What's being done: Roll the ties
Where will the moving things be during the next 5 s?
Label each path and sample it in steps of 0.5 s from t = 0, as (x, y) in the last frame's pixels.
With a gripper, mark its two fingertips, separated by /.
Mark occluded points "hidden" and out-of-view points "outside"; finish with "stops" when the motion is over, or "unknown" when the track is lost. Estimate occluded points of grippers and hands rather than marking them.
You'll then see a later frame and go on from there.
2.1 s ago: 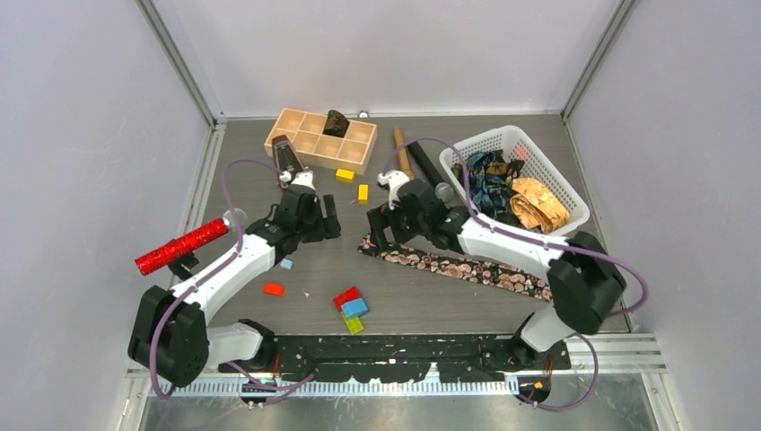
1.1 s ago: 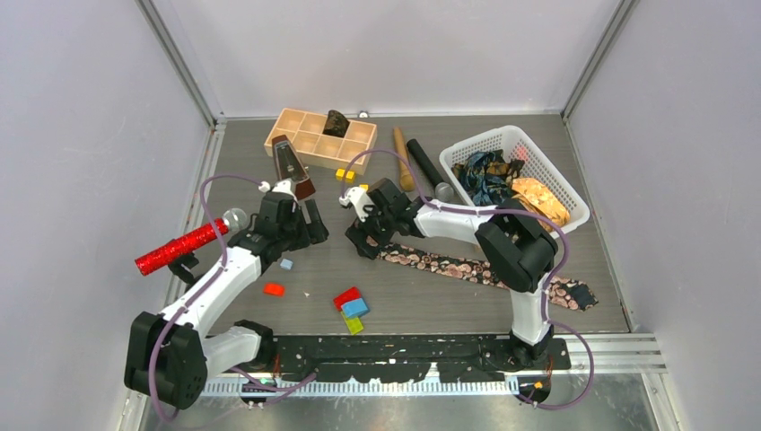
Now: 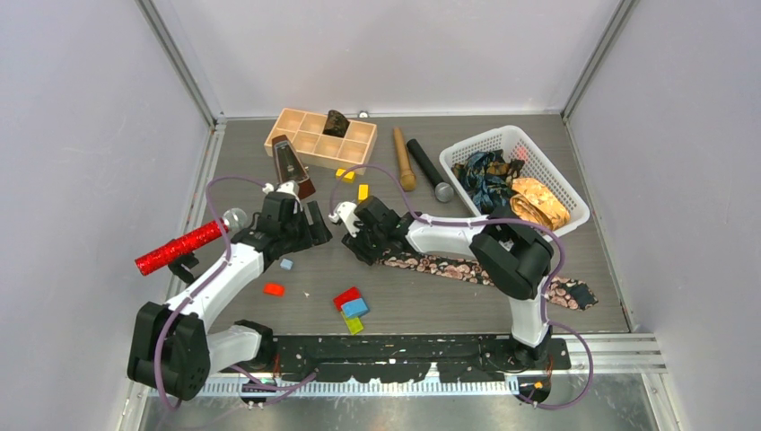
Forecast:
robot's left gripper: (305, 242)/(330, 234) (305, 242)/(330, 234) (308, 241)/(335, 233) (330, 246)/(350, 240) (337, 245)/(355, 239) (343, 249)/(359, 244) (350, 250)/(365, 245) (360, 250)/(373, 247) (362, 252)/(374, 250) stops
robot's right gripper: (361, 257)/(368, 246) (359, 260)/(374, 238) (350, 232)/(377, 220) (369, 242)/(380, 245) (370, 248)/(376, 251) (373, 250)/(377, 252) (376, 254)/(379, 255) stops

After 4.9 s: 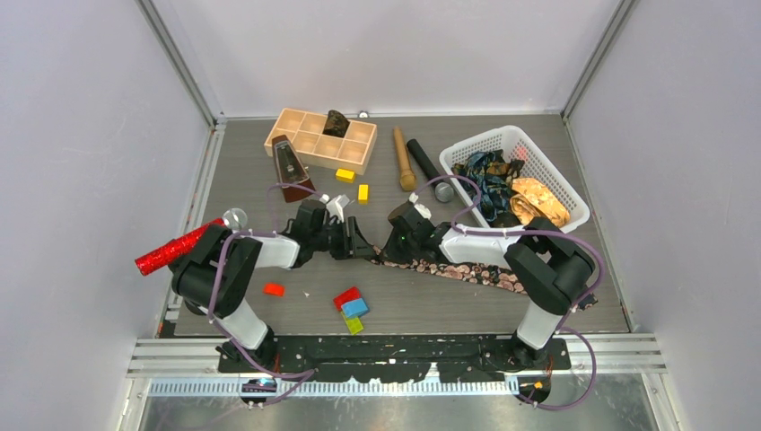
robot's left gripper: (367, 254)/(375, 253) (368, 254)/(374, 252) (364, 250)/(370, 249) (364, 251)/(369, 249) (364, 247)/(368, 246) (363, 248)/(368, 247) (366, 240)/(372, 240) (369, 234)/(375, 236) (373, 234)/(379, 236) (377, 236)/(388, 244) (383, 236)/(394, 245)
robot's right gripper: (381, 256)/(383, 256) (382, 256)/(383, 257) (388, 254)/(392, 255) (406, 256)/(408, 257) (406, 256)/(408, 256) (406, 256)/(408, 256) (401, 251)/(410, 252) (438, 227)/(448, 230) (466, 229)/(476, 232) (470, 232)/(480, 236) (470, 234)/(480, 238)

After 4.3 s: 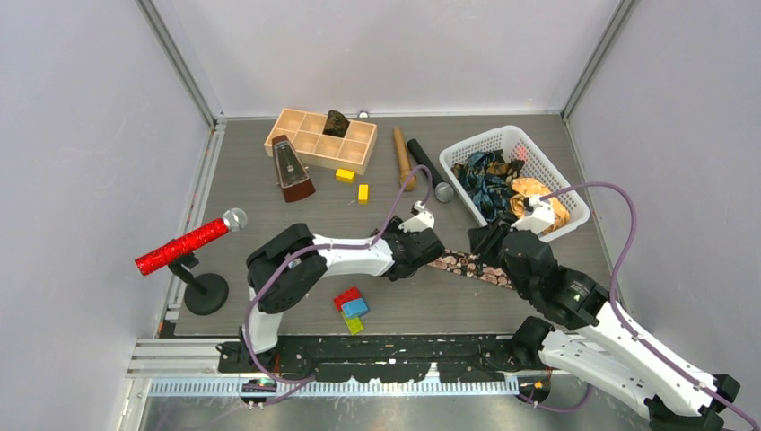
robot's left gripper: (376, 235)/(384, 241) (382, 235)/(394, 244) (386, 240)/(396, 248) (391, 244)/(398, 249) (391, 243)/(401, 251) (392, 236)/(406, 245) (347, 222)/(363, 224) (358, 222)/(370, 221) (365, 227)/(376, 226) stops
robot's right gripper: (469, 231)/(479, 235) (470, 234)/(480, 237) (470, 235)/(481, 239) (471, 236)/(481, 240) (470, 237)/(480, 240) (464, 235)/(475, 239) (418, 231)/(427, 233) (387, 238)/(389, 239) stops

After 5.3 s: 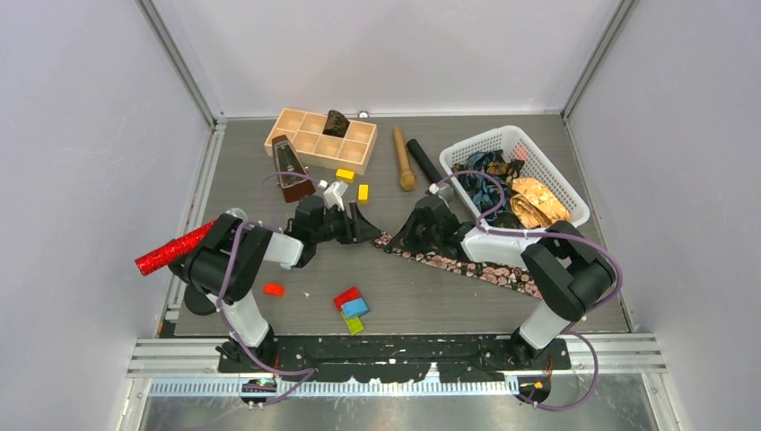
dark floral tie: (477, 270) (477, 270) (477, 270) (477, 270) (477, 269) (478, 269) (478, 268) (475, 270) (467, 277) (462, 283) (459, 286)
robot's left gripper: (370, 231)/(380, 231) (372, 236)/(382, 236) (377, 239)/(387, 239) (383, 240)/(391, 239) (387, 241)/(391, 241) (389, 239)/(393, 239) (387, 239)/(391, 238) (379, 235)/(383, 234) (371, 234)/(375, 233) stops
robot's right gripper: (391, 243)/(393, 244) (395, 246)/(397, 247) (395, 246)/(397, 247) (395, 246)/(397, 247) (396, 247)/(398, 248) (410, 239)/(412, 240) (444, 244)/(447, 244) (451, 247)/(454, 247) (455, 256)/(458, 257) (453, 271)/(456, 272) (454, 273)/(457, 273)

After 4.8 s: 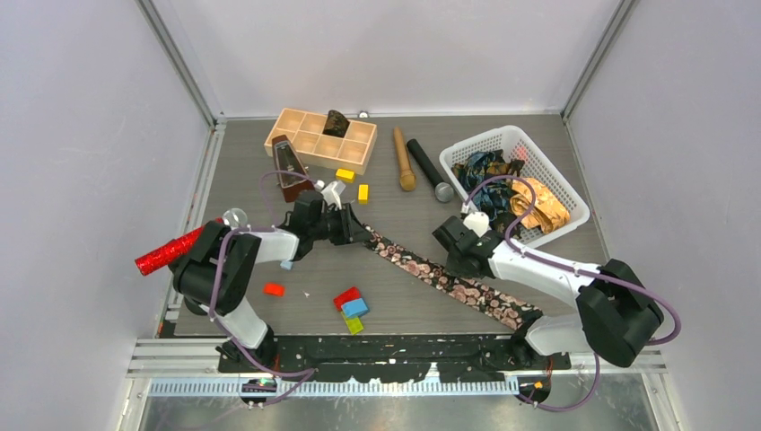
robot's left gripper: (366, 235)/(371, 235) (366, 235)/(372, 235) (370, 234)/(376, 235) (370, 232)/(377, 235) (374, 233)/(381, 238) (379, 235)/(385, 240) (380, 238)/(388, 245) (381, 240)/(391, 250) (383, 243)/(394, 254) stops

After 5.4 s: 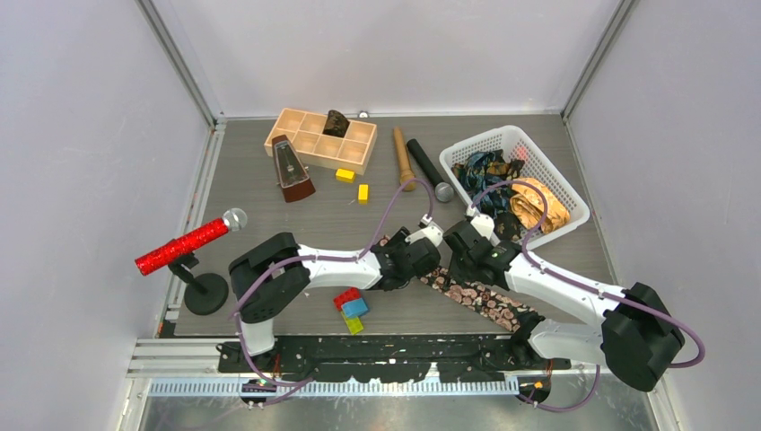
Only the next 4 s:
robot's left gripper: (390, 249)/(401, 259) (390, 247)/(403, 258) (388, 240)/(403, 251) (353, 216)/(374, 221) (368, 222)/(382, 222) (373, 224)/(385, 224) (373, 226)/(385, 227) (375, 232)/(386, 233) (377, 240)/(388, 240)
robot's right gripper: (451, 271)/(456, 273) (450, 271)/(456, 273) (445, 257)/(452, 259) (413, 244)/(419, 247) (390, 241)/(394, 244) (394, 245)/(397, 246) (395, 247)/(398, 248) stops

